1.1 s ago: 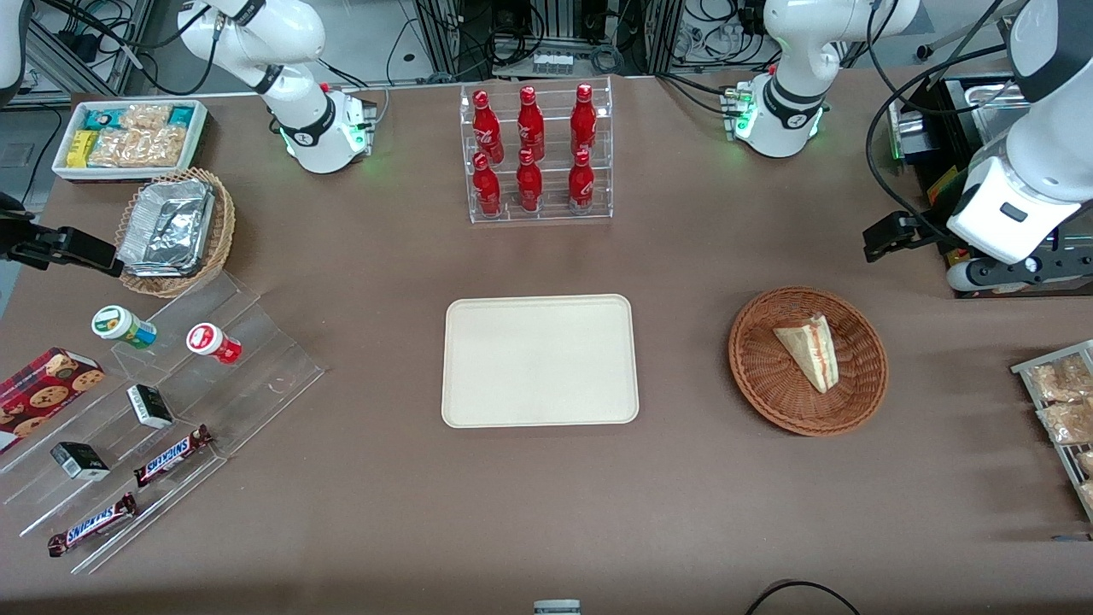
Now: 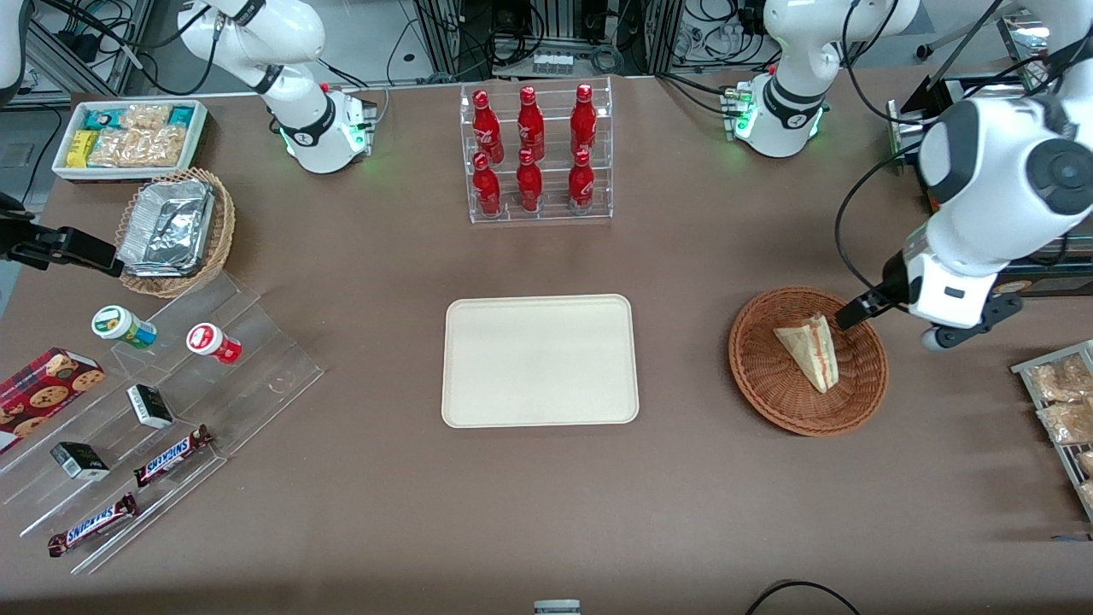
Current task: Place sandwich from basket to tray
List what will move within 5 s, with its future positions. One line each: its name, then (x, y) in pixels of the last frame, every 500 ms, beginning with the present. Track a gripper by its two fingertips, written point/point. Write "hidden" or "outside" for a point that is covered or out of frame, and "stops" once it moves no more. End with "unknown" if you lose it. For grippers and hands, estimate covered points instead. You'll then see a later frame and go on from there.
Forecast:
triangular sandwich: (809, 350) (809, 352) (809, 355) (809, 355) (809, 356) (807, 356) (782, 344) (717, 339) (648, 343) (602, 354) (575, 360)
gripper: (842, 324)/(888, 300) (820, 325)/(863, 302) (808, 335)/(849, 313) (799, 344)/(837, 324) (804, 339)/(816, 332) (804, 339)/(810, 336) (791, 320)/(799, 317) (710, 302)/(719, 301) (639, 318)/(647, 318) (592, 331)/(599, 332) (570, 338)/(578, 339)

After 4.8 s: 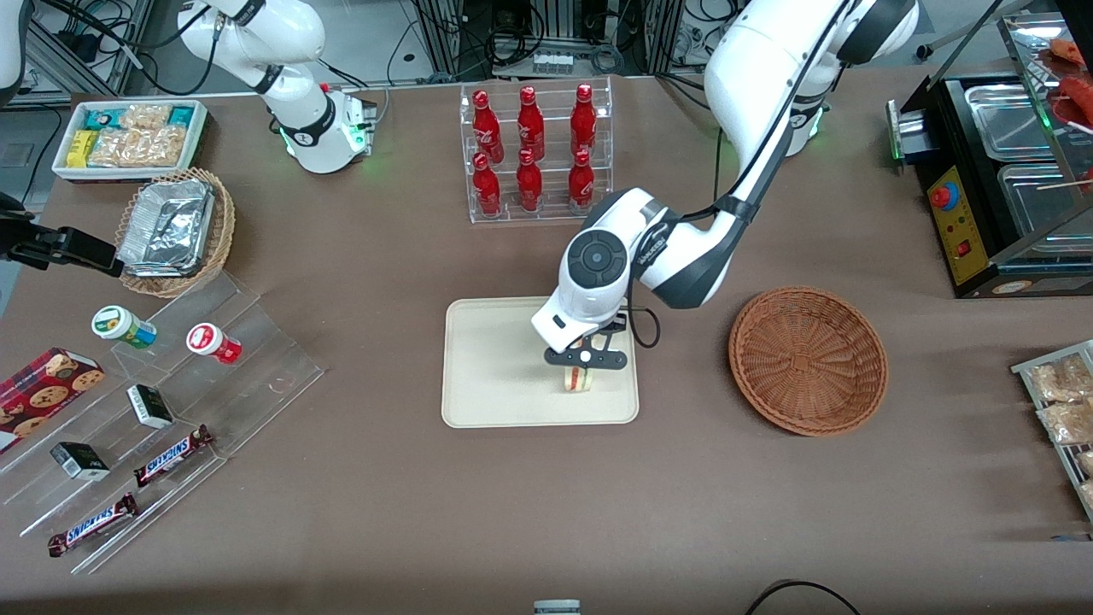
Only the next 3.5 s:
gripper: (580, 333)/(588, 334) (565, 342)/(573, 343) (562, 343)/(576, 343) (545, 342)/(590, 343) (548, 353)/(596, 353) (609, 367)/(661, 365) (689, 365)/(745, 364) (773, 322)/(833, 323)

